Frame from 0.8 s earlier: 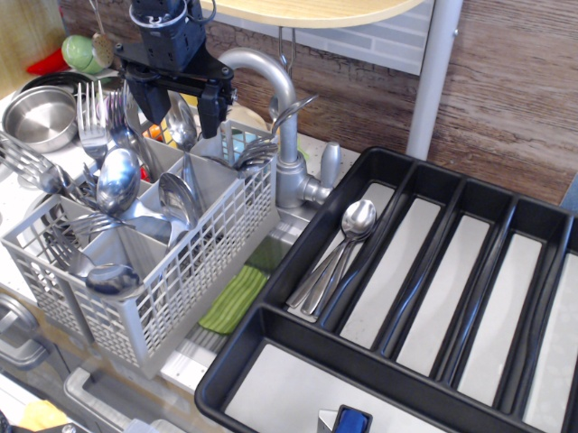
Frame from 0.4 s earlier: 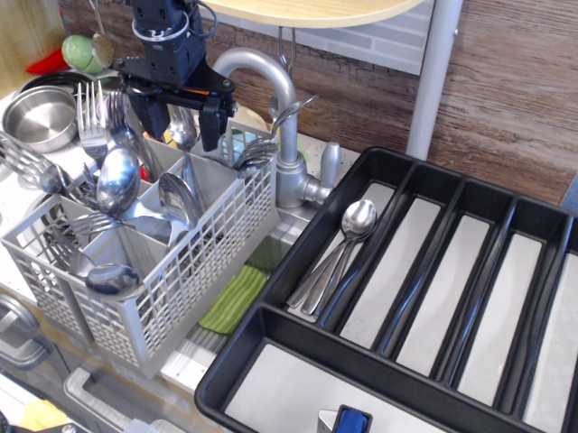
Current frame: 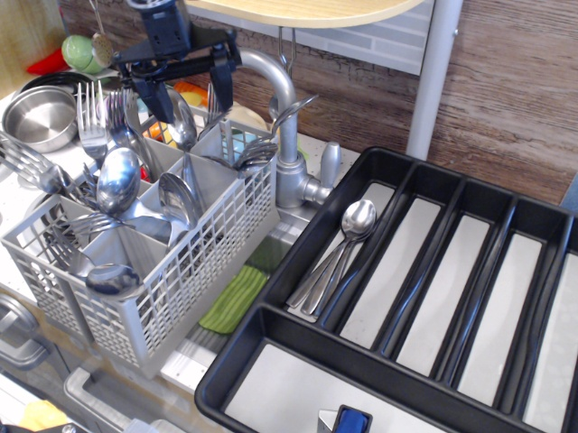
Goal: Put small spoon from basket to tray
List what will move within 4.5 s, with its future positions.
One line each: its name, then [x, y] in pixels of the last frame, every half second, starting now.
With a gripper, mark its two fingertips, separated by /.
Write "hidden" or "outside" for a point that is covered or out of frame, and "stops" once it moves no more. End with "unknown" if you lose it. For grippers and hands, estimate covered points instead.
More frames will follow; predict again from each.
small silver utensil: [220, 186] [220, 186] [220, 186] [222, 185] [223, 156] [207, 79] [265, 60] [336, 153] [335, 196] [332, 219]
black robot gripper: [169, 123]/[226, 110] [176, 144]/[224, 124] [182, 166]/[223, 139] [216, 160]/[231, 149] [218, 129]/[229, 122] [210, 45]/[224, 42] outside [348, 90]/[362, 85] [343, 145]/[355, 138] [339, 177]/[350, 169]

